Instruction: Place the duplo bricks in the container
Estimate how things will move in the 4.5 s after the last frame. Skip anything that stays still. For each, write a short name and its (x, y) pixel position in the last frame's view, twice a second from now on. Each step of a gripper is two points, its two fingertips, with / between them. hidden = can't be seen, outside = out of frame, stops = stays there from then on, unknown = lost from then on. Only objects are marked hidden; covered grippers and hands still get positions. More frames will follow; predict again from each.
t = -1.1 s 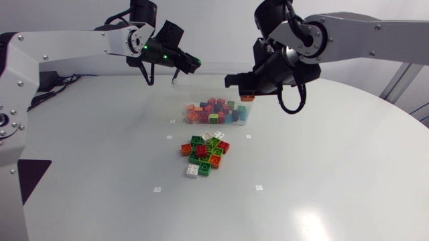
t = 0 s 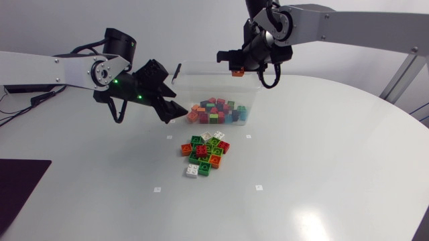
orange duplo brick: (238, 71) (230, 99) stops
red duplo brick: (201, 151) (201, 151) (201, 151) (201, 151) (202, 151) (201, 150) (198, 128) (201, 93) (206, 59) (204, 58)
robot's left gripper: (176, 98)/(188, 116) (190, 113)/(197, 135) (194, 134)/(196, 157) (199, 143)/(201, 164) (202, 151)/(203, 163) (202, 152)/(203, 160) (196, 130)/(198, 139) (201, 93)/(205, 101) (202, 60)/(208, 66) (202, 56)/(208, 61)
robot's right gripper: (232, 72)/(242, 73) (229, 73)/(247, 73) (233, 63)/(259, 63) (241, 75)/(270, 74) (244, 101)/(273, 96) (237, 132)/(263, 121) (230, 153)/(251, 139) (227, 160)/(244, 145) (226, 159)/(241, 144) (223, 155)/(238, 140)

